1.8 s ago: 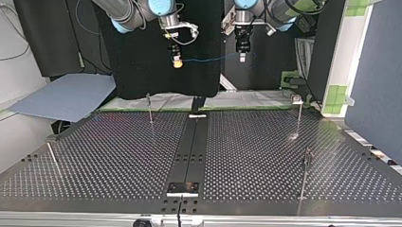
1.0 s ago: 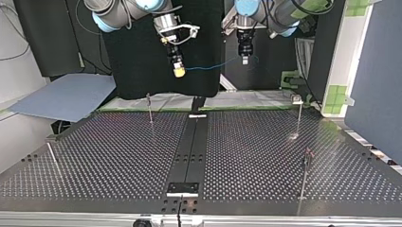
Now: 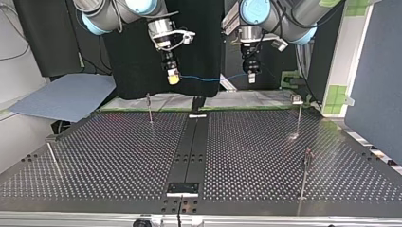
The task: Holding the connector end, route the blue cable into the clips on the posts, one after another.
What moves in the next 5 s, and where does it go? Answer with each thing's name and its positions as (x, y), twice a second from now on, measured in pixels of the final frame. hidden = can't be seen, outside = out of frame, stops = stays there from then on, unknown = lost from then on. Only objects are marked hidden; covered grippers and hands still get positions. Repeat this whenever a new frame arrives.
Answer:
blue cable with connector: (229, 78) (234, 86) (243, 93) (254, 99) (265, 106) (278, 118) (287, 131) (292, 139) (296, 144) (299, 150) (303, 149)
robot's left gripper: (251, 79) (257, 85) (268, 89) (280, 98) (290, 108) (308, 123) (320, 139) (325, 144) (329, 149) (331, 154) (334, 157)
robot's right gripper: (175, 77) (179, 89) (192, 95) (202, 101) (210, 109) (214, 117) (217, 126) (224, 133) (231, 141) (237, 144) (248, 142)

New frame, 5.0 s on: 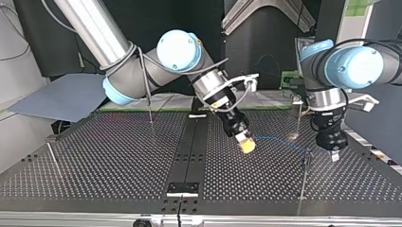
blue cable with connector: (303, 149) (304, 149) (301, 155) (299, 159) (296, 159) (294, 161) (293, 162) stops
robot's left gripper: (334, 157) (335, 162) (329, 166) (332, 172) (334, 173) (334, 180) (331, 179) (330, 176) (327, 170) (318, 162) (319, 160)
robot's right gripper: (248, 142) (249, 146) (243, 149) (238, 153) (229, 158) (225, 162) (220, 166) stops

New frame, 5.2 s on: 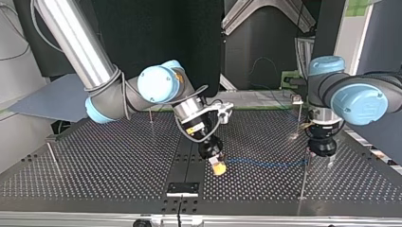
robot's left gripper: (321, 159) (318, 153) (321, 151) (322, 149) (319, 145) (316, 142) (313, 140) stops

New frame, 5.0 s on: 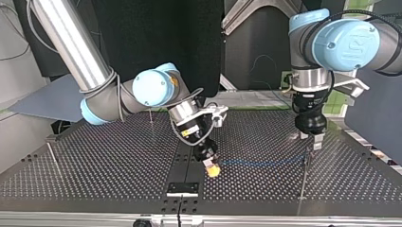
robot's left gripper: (310, 140) (310, 140) (309, 140) (308, 140) (307, 140) (298, 140) (286, 148) (277, 156) (277, 160) (280, 162) (283, 163)

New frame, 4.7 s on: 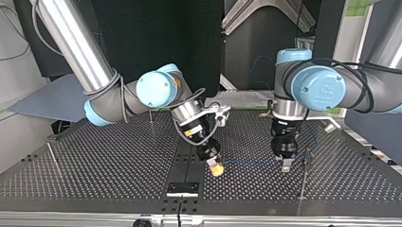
blue cable with connector: (291, 161) (291, 161) (291, 161) (291, 161) (291, 159) (290, 157) (290, 152) (288, 148) (284, 146) (280, 141) (276, 142)
robot's left gripper: (281, 162) (283, 164) (284, 165) (285, 165) (284, 164) (282, 162) (271, 156) (257, 147) (245, 139) (225, 127) (215, 115)
robot's right gripper: (218, 165) (218, 165) (218, 165) (218, 165) (217, 165) (214, 164) (211, 155) (207, 145) (197, 135) (186, 125) (182, 113)

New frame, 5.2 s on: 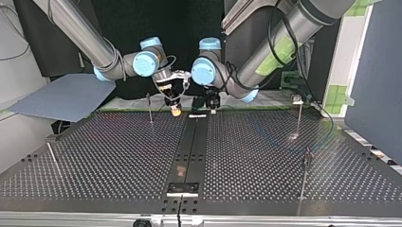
blue cable with connector: (274, 142) (271, 142) (267, 139) (267, 133) (266, 128) (262, 128) (257, 129) (253, 131) (251, 135) (248, 138) (246, 140)
robot's left gripper: (213, 111) (209, 107) (206, 99) (201, 91) (196, 89) (193, 82) (182, 78) (172, 74) (167, 79) (165, 81) (163, 84)
robot's right gripper: (177, 109) (172, 102) (166, 94) (161, 90) (156, 82) (148, 81) (142, 76) (138, 77) (138, 78) (137, 82) (132, 83)

